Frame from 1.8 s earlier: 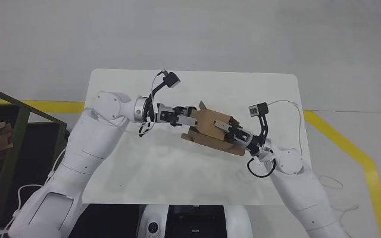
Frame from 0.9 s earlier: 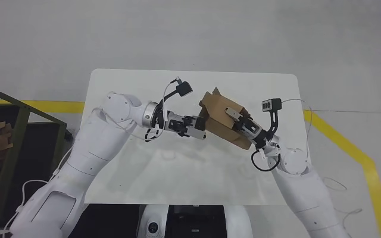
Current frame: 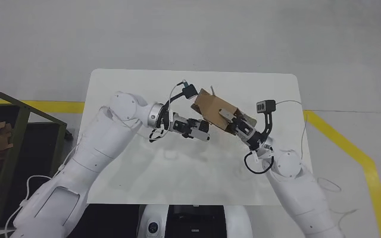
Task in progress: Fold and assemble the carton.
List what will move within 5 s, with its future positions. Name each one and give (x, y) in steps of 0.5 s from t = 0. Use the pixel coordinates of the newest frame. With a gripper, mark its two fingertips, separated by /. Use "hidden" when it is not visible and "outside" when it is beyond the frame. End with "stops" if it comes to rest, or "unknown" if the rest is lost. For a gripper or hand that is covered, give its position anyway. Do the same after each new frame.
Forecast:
brown cardboard carton: (222, 114) (220, 115) (219, 118) (221, 122) (223, 126) (222, 126) stops
robot's left gripper: (208, 131)/(208, 139) (205, 128)/(204, 135) (205, 129)/(204, 136) (194, 116)/(191, 120) (180, 106)/(179, 107) (182, 108)/(190, 102) (191, 117)/(200, 113) (194, 119)/(204, 115) (195, 120)/(205, 116) (194, 117)/(204, 112) (192, 118)/(200, 113)
robot's right gripper: (220, 110)/(220, 110) (218, 113)/(218, 113) (216, 114)/(216, 114) (223, 112)/(223, 112) (221, 120)/(221, 120) (219, 126)/(219, 126) (220, 121)/(220, 121) (214, 124)/(214, 124) (213, 123)/(213, 123) (215, 122)/(215, 122) (219, 121)/(219, 121)

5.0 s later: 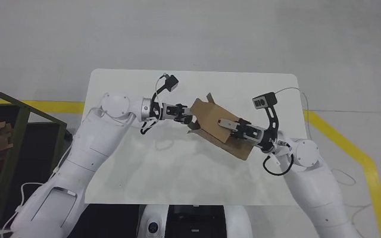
robot's left gripper: (192, 118)/(200, 113) (190, 116)/(195, 109) (197, 123)/(206, 120) (196, 119)/(203, 114) (184, 109)/(189, 105) (178, 106)/(184, 106) (173, 92)/(181, 103) (178, 90)/(185, 117) (182, 100)/(189, 136) (185, 102)/(190, 140) (188, 109)/(192, 147)

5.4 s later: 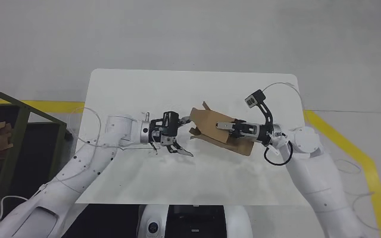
brown cardboard carton: (220, 129) (223, 128) (222, 130) (220, 132) (219, 134) (219, 135) (218, 137) stops
robot's left gripper: (194, 117)/(192, 157) (197, 122)/(191, 163) (203, 122)/(194, 163) (206, 123)/(198, 159) (206, 129)/(200, 154) (205, 133)/(199, 154) (201, 133)/(197, 150) (203, 132)/(199, 147) (207, 137)/(202, 152) (201, 127)/(198, 143) (183, 100)/(181, 137)
robot's right gripper: (216, 124)/(216, 125) (221, 123)/(220, 123) (217, 125)/(217, 125) (215, 128)/(215, 128) (216, 130)/(216, 130) (215, 132)/(215, 132) stops

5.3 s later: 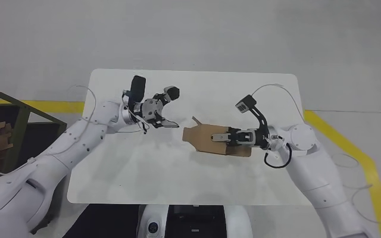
brown cardboard carton: (216, 139) (213, 143) (213, 141) (214, 139) (214, 140) (215, 138) (219, 132) (217, 131) (218, 129) (218, 127) (215, 129)
robot's left gripper: (179, 90)/(178, 128) (184, 84)/(188, 116) (193, 94)/(195, 127) (197, 98)/(198, 133) (198, 98)/(199, 133) (198, 97)/(199, 133) (189, 98)/(190, 135) (194, 98)/(195, 135) (195, 96)/(196, 133) (176, 88)/(180, 128) (178, 83)/(185, 123)
robot's right gripper: (211, 137)/(211, 137) (205, 144)/(205, 144) (208, 137)/(208, 137) (208, 136)/(208, 136) (208, 137)/(208, 137) (209, 136)/(209, 136) (216, 126)/(216, 126) (212, 127)/(212, 127) (212, 125)/(212, 125) (212, 121)/(212, 121) (208, 123)/(208, 123)

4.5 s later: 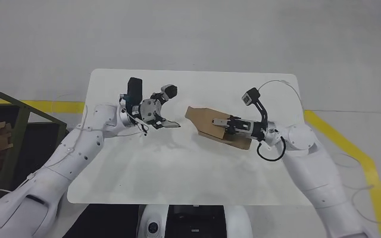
brown cardboard carton: (218, 127) (215, 129) (214, 131) (215, 134) (213, 134) (212, 133) (213, 132) (215, 134) (214, 131) (215, 129) (215, 128)
robot's left gripper: (176, 88)/(180, 128) (178, 83)/(185, 123) (178, 82)/(188, 117) (179, 86)/(188, 119) (178, 81)/(188, 114) (178, 83)/(189, 119) (180, 86)/(192, 118) (184, 88)/(194, 122) (172, 83)/(183, 121) (180, 93)/(189, 132) (191, 93)/(198, 131)
robot's right gripper: (212, 121)/(212, 121) (208, 123)/(208, 123) (208, 126)/(208, 126) (207, 130)/(207, 130) (207, 130)/(207, 130) (206, 124)/(206, 124) (206, 127)/(206, 127) (206, 128)/(206, 128) (211, 123)/(211, 123) stops

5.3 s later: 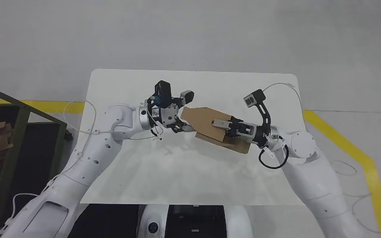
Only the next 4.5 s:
brown cardboard carton: (215, 129) (215, 128) (214, 131) (211, 134) (207, 136) (211, 134) (213, 131) (211, 133) (214, 136) (217, 137)
robot's left gripper: (194, 94)/(200, 132) (195, 96)/(200, 135) (174, 86)/(184, 120) (183, 87)/(192, 123) (191, 89)/(198, 127) (183, 86)/(191, 123) (163, 81)/(175, 118) (176, 85)/(187, 121) (180, 87)/(190, 125) (186, 92)/(194, 129)
robot's right gripper: (212, 121)/(212, 122) (212, 121)/(212, 121) (210, 126)/(210, 126) (204, 131)/(204, 131) (202, 132)/(202, 132) (206, 128)/(206, 128) (206, 125)/(206, 125) (204, 127)/(204, 127) (206, 129)/(205, 129) (207, 132)/(207, 132)

